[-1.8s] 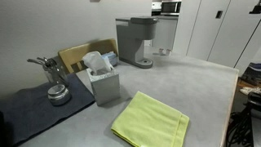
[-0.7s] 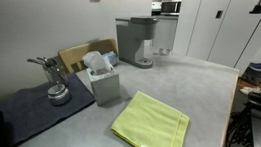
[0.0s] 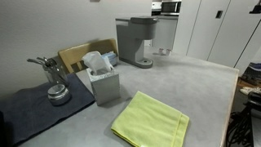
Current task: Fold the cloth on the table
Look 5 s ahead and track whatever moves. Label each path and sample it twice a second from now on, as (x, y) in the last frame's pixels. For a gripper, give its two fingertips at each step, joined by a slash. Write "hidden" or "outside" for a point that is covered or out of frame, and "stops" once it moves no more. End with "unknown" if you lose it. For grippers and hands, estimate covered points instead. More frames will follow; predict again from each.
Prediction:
gripper: outside outside outside outside outside outside outside (222, 25)/(232, 14) (219, 28)/(230, 18) (204, 46)/(204, 40) (198, 80)/(200, 81)

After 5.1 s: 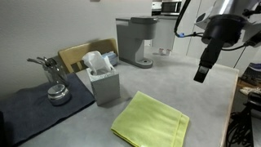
gripper: (198, 81)/(199, 82) (195, 80)/(196, 81) (188, 93)/(193, 96) (180, 105)/(188, 114) (174, 96)/(181, 104) (168, 91)/(171, 98) (166, 90)/(168, 98) (161, 92)/(156, 98) (152, 88)/(144, 94) (150, 88)/(142, 94) (151, 93)/(145, 100)

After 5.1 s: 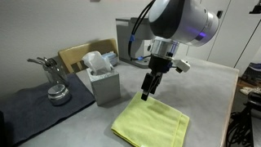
yellow-green cloth: (152, 124) (152, 124) (152, 124) (152, 124) (153, 121) (154, 113) (155, 103) (156, 98) (159, 102) (160, 107) (157, 106)
gripper: (152, 93)/(145, 100) (154, 94)/(148, 100) (155, 99)/(151, 104) (154, 102)/(151, 104) (153, 103)/(153, 103) (153, 98)/(153, 98) (156, 84)/(155, 84) (156, 78)/(156, 78) (159, 84)/(159, 84) (160, 92)/(159, 92) (155, 89)/(155, 89)

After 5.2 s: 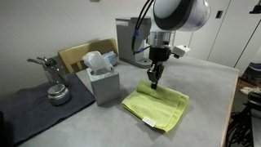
yellow-green cloth: (156, 105) (154, 104) (153, 104) (154, 107) (154, 109) (152, 111) (150, 112) (150, 113) (149, 114) (149, 117) (148, 117)
gripper: (154, 88)/(154, 88) (151, 83)/(151, 84) (149, 82)/(149, 83) (150, 88)/(150, 88) (149, 91)/(148, 91) (146, 92)/(145, 92) (145, 93)/(144, 93) (145, 94)/(144, 94) (145, 96)/(144, 96) (144, 109)/(144, 109) (143, 110)/(143, 111)

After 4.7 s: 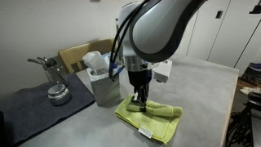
yellow-green cloth: (148, 118) (148, 117) (149, 117) (149, 115) (147, 110) (148, 109) (148, 112) (144, 115) (142, 117) (140, 119) (139, 120)
gripper: (143, 110)/(143, 111) (143, 110)/(143, 110) (143, 108)/(143, 109) (143, 107)/(143, 107) (142, 100)/(142, 101) (145, 89)/(144, 90) (143, 93)/(143, 94) (136, 96)/(136, 97) (134, 105)/(132, 109) (134, 113)/(127, 127) (133, 113)/(124, 130)

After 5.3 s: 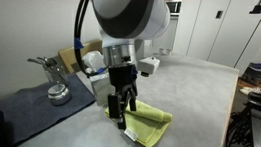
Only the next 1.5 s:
gripper: (132, 111)/(123, 128) (130, 98)/(120, 112) (132, 86)/(123, 99) (133, 85)/(124, 98)

